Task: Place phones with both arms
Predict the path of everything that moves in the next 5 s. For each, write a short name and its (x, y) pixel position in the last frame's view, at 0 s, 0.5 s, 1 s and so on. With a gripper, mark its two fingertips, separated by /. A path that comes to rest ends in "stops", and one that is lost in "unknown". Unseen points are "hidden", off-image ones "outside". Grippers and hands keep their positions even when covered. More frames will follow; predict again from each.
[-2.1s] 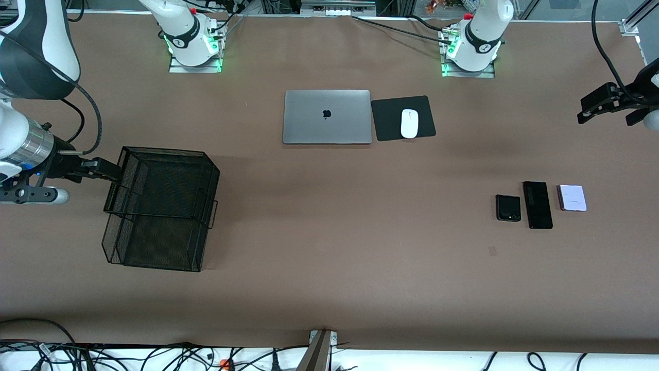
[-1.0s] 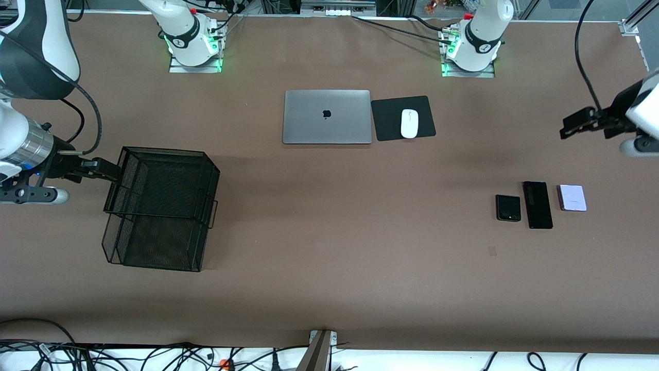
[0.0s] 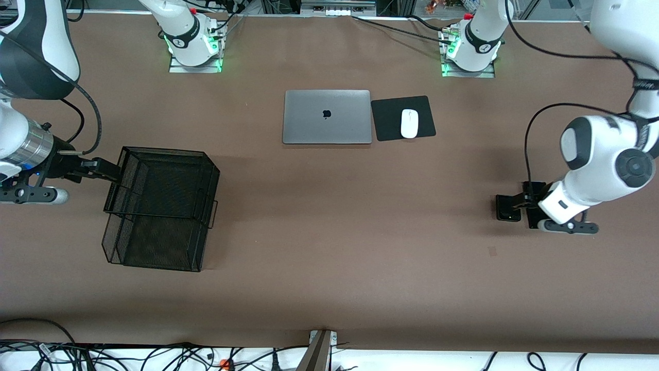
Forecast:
small black flip phone: (508, 208) (508, 208) (508, 208) (508, 208) (508, 208) (465, 209) (415, 209) (379, 202) (343, 195) (324, 192) (324, 192)
robot's left gripper: (514, 207)/(544, 209) (501, 208)/(528, 213) (494, 206)/(521, 212) (494, 208)/(518, 212) (497, 209)/(519, 211) (469, 218)/(493, 219) (399, 209)/(422, 207) (343, 197)/(366, 196) (317, 196)/(339, 196) (312, 192)/(334, 192) (316, 196)/(343, 193)

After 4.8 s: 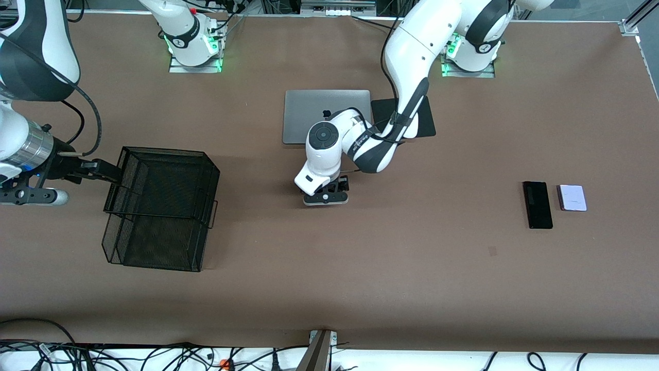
small black flip phone: (324, 192) (324, 192) (324, 192) (324, 192) (324, 192) (324, 192) (324, 192) (324, 192) (324, 192) (323, 192) (286, 195)
robot's left gripper: (311, 193)/(337, 192) (340, 199)/(370, 196) (422, 197)/(453, 199) (497, 196)/(530, 204) (540, 202)/(572, 206) (533, 202)/(561, 203) (526, 203)/(553, 202) (523, 204)/(550, 203) (525, 205)/(547, 204) stops
robot's right gripper: (82, 181)/(119, 182) (82, 181)/(119, 182) (115, 181)/(151, 181) (198, 183)/(232, 180) (265, 194)/(295, 190) (304, 195)/(331, 192) (306, 194)/(333, 191) (309, 194)/(335, 191) (310, 194)/(336, 191) (313, 195)/(334, 192) (288, 202)/(312, 200)

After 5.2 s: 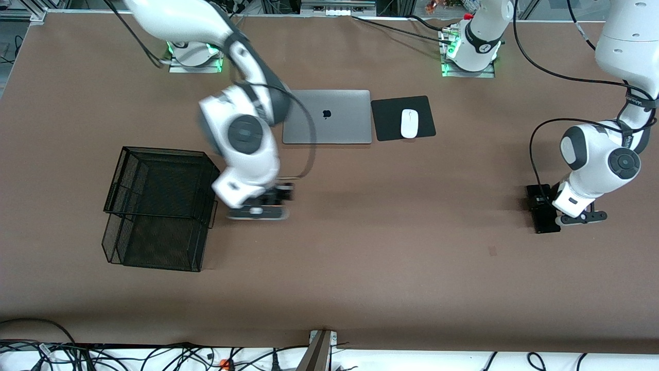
small black flip phone: (271, 196) (168, 188) (142, 182) (141, 181) (142, 183) (144, 184) (144, 184) (144, 184) (144, 184) hidden (144, 184)
long black smartphone: (544, 208) (548, 212) (500, 220) (416, 209) (354, 199) (324, 195) (316, 195) stops
robot's left gripper: (531, 208)/(553, 206) (535, 212)/(557, 210) (490, 219)/(514, 218) (401, 207)/(425, 204) (339, 195)/(363, 194) (312, 191)/(334, 191) (304, 193)/(325, 192) (301, 196)/(327, 192) (350, 197)/(379, 193) (430, 204)/(460, 205) (505, 203)/(537, 211)
robot's right gripper: (252, 201)/(279, 202) (146, 190)/(178, 191) (124, 185)/(152, 185) (123, 183)/(149, 184) (118, 183)/(149, 183) (114, 188)/(146, 188) (111, 182)/(145, 182) (107, 181)/(142, 180) (121, 182)/(154, 180) (211, 185)/(243, 184) (285, 198)/(313, 197)

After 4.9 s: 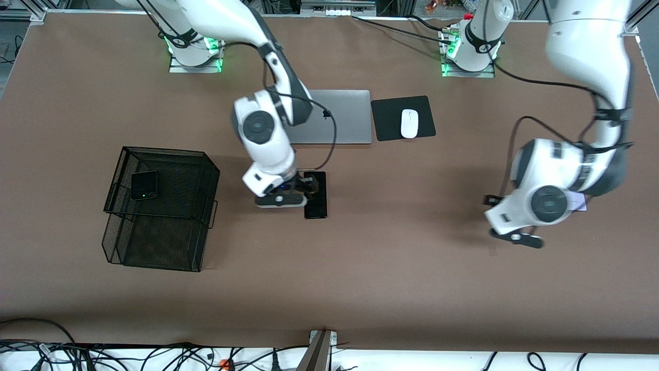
long black smartphone: (315, 195) (315, 195) (315, 195) (315, 195) (315, 195) (315, 196) (265, 198) (198, 186) (171, 174) stops
lavender flip phone: (571, 198) hidden (571, 198) (571, 198) (571, 198) (571, 198) (573, 198) (574, 198) (576, 199) (564, 205) (511, 216)
robot's left gripper: (493, 203)/(525, 210) (550, 204)/(583, 213) (577, 201)/(608, 205) (571, 200)/(600, 201) (560, 203)/(587, 203) (559, 203)/(585, 203) (563, 201)/(590, 202) (562, 204)/(588, 205) (565, 205)/(587, 205) (560, 211)/(582, 210) (494, 224)/(518, 223)
robot's right gripper: (279, 196)/(308, 195) (293, 203)/(319, 201) (300, 201)/(327, 197) (301, 199)/(328, 196) (303, 198)/(328, 194) (305, 198)/(326, 194) (258, 201)/(284, 200) (175, 193)/(203, 194) (159, 175)/(184, 178) stops

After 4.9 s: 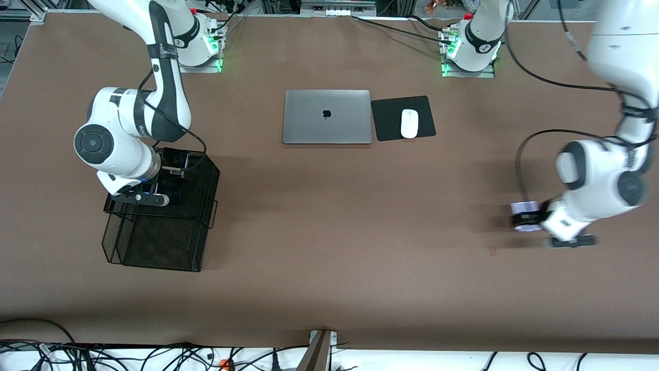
lavender flip phone: (526, 216) (439, 212) hidden hidden hidden hidden (337, 195) stops
robot's left gripper: (511, 224)/(534, 223) (427, 221)/(451, 217) (348, 203)/(372, 201) (326, 197)/(349, 198) (323, 202)/(349, 200) (361, 211)/(390, 205) (480, 213)/(517, 211) (560, 166)/(603, 168) (570, 127)/(616, 131) (568, 116)/(613, 122) (567, 113)/(611, 119)
robot's right gripper: (160, 176)/(185, 179) (160, 178)/(185, 181) (156, 181)/(186, 184) (159, 190)/(192, 191) (178, 188)/(210, 188) (192, 189)/(224, 188) (276, 194)/(306, 196) (315, 204)/(341, 208) (321, 201)/(346, 205) stops

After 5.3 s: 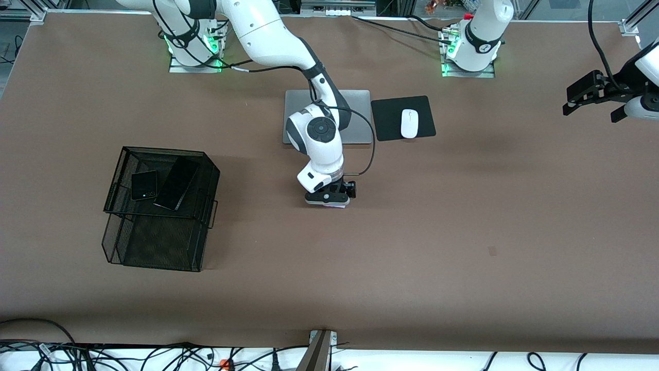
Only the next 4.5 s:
lavender flip phone: (337, 195) hidden (208, 211) (130, 238) (145, 241) (154, 242) stops
robot's right gripper: (323, 200)/(346, 201) (295, 203)/(320, 205) (189, 219)/(220, 217) (113, 248)/(143, 243) (139, 251)/(166, 248) (138, 248)/(168, 245) (115, 221)/(147, 218) (105, 175)/(140, 174) (98, 172)/(136, 173) (75, 184)/(110, 186)

